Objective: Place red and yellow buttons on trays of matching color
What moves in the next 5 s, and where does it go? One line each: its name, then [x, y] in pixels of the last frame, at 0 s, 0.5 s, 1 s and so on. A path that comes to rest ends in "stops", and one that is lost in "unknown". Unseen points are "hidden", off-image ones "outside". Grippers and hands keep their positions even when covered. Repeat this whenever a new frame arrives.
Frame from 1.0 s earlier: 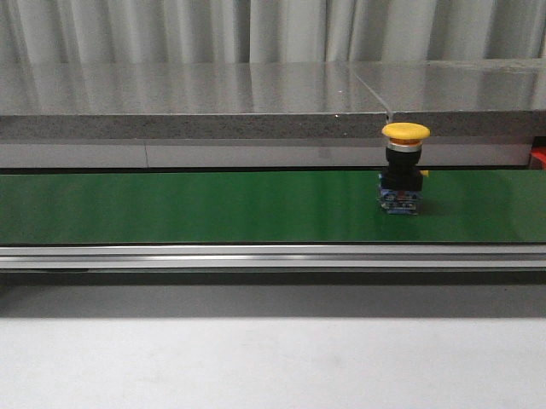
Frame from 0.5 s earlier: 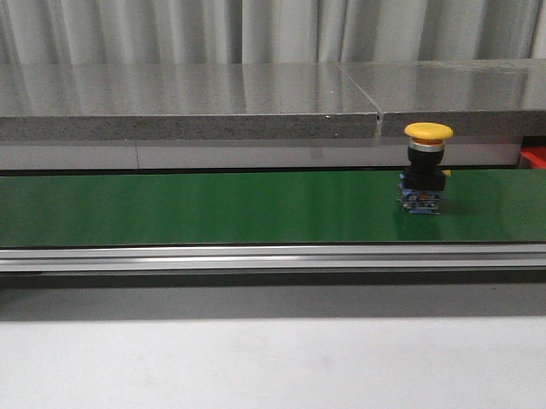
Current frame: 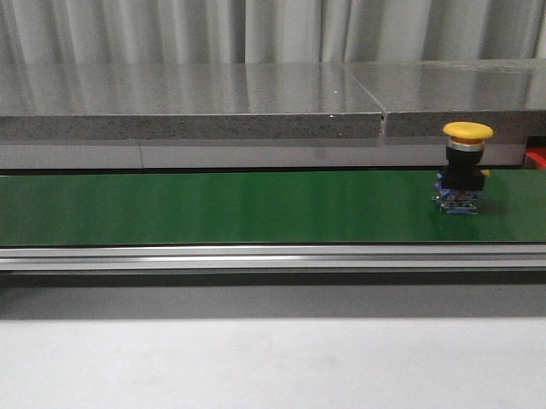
yellow push button: [463, 169] [501, 169] [530, 171] [542, 168] [544, 164] hidden hidden hidden hidden hidden hidden

